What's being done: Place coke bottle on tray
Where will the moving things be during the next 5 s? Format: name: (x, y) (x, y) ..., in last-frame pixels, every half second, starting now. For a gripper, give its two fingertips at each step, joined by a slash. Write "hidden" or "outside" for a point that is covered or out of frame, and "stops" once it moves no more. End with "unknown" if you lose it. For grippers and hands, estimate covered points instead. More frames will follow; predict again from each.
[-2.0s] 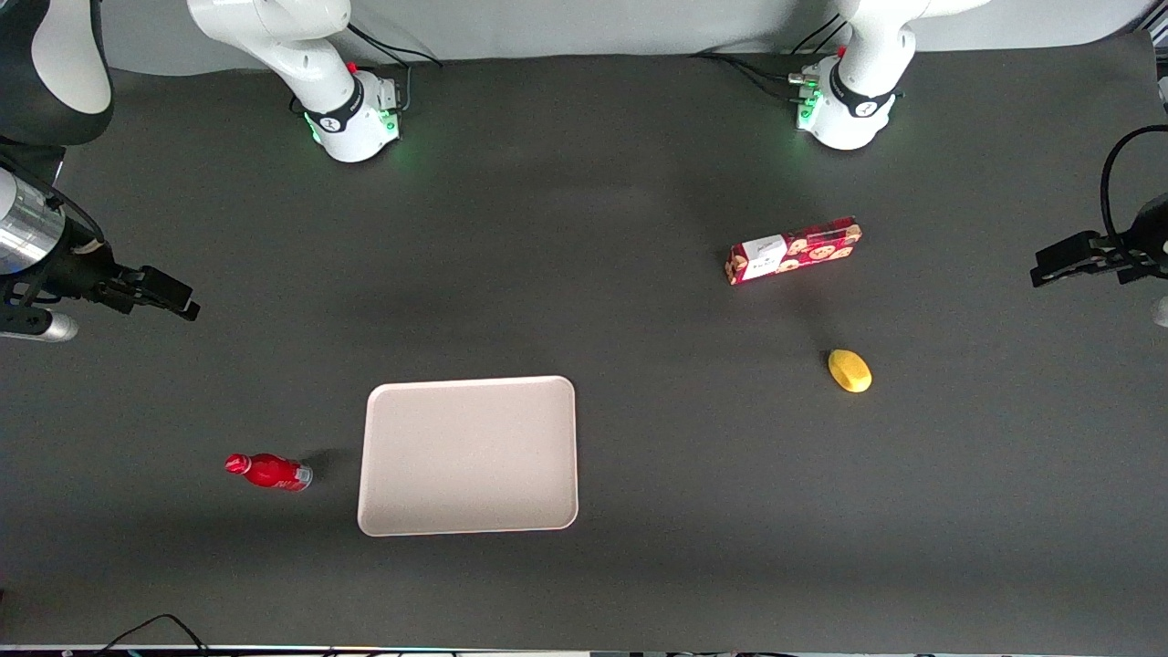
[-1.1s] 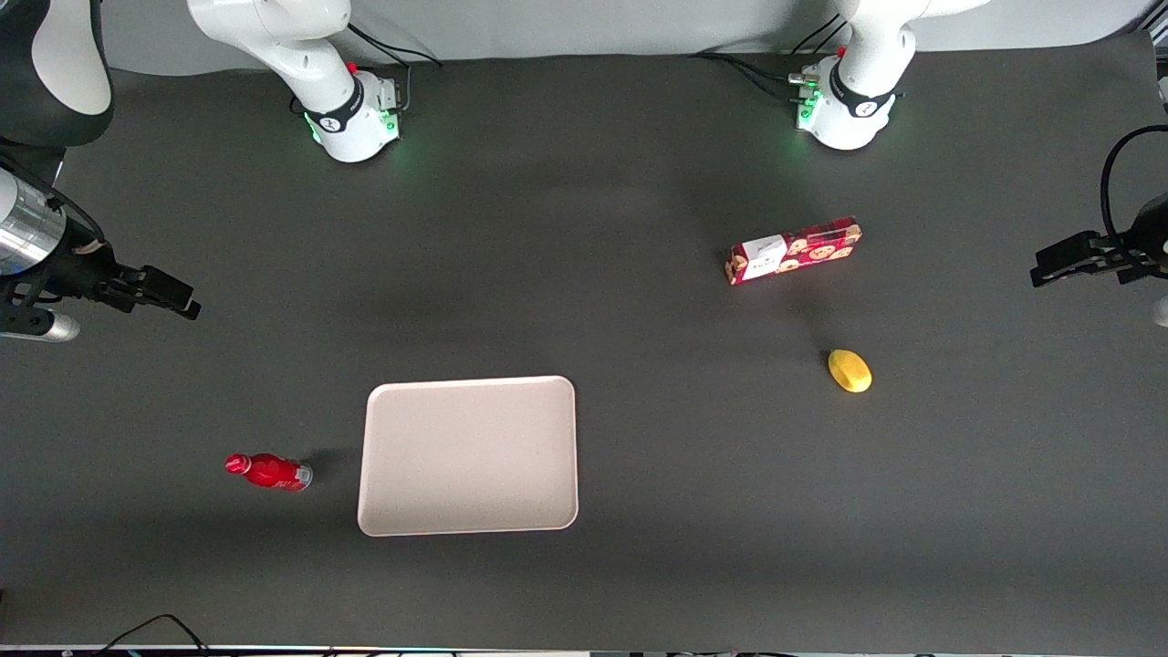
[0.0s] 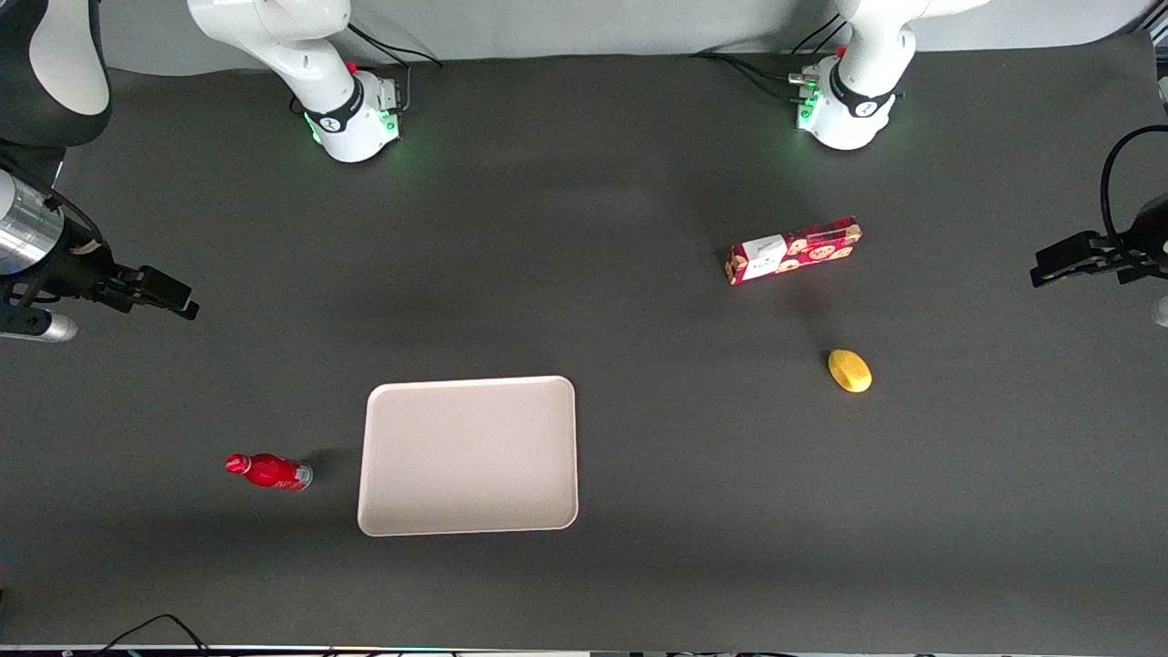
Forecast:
red coke bottle: (272, 473) (272, 473) (272, 473) (272, 473) (272, 473) (272, 473) (272, 473) (272, 473) (272, 473) (266, 470) (228, 408)
gripper: (135, 308)/(194, 314) (121, 306)/(180, 315) (116, 344)/(177, 348) (157, 401)/(209, 406) (178, 429)/(230, 433) (203, 449)/(255, 451) (214, 460)/(266, 460) (218, 467)/(268, 467) (238, 470)/(257, 469) (233, 470)/(252, 469) (177, 396)/(198, 393)

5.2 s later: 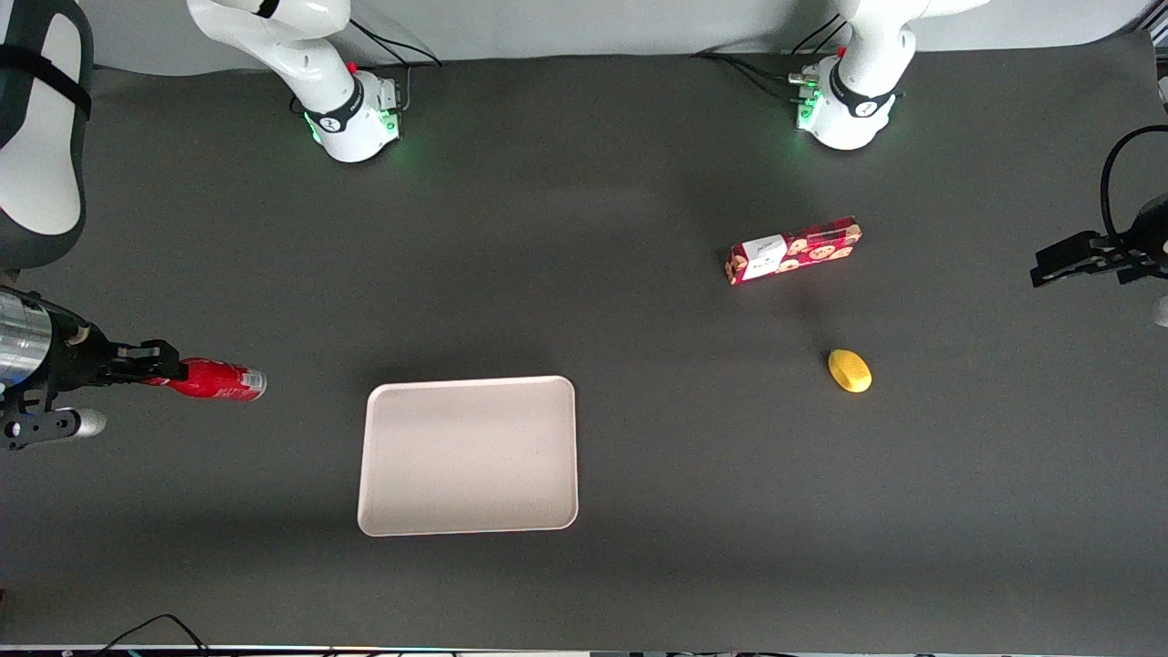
red coke bottle: (212, 380) (314, 382) (380, 398) (369, 432) (372, 451) stops
gripper: (165, 377)/(187, 374) (283, 367)/(305, 366) (352, 404)/(372, 404) (340, 427)/(359, 428) (343, 444)/(361, 445) (346, 451)/(364, 452) (333, 452)/(370, 454) (320, 453)/(373, 458) (268, 404)/(329, 410) (183, 298)/(246, 308) (126, 284)/(187, 299)

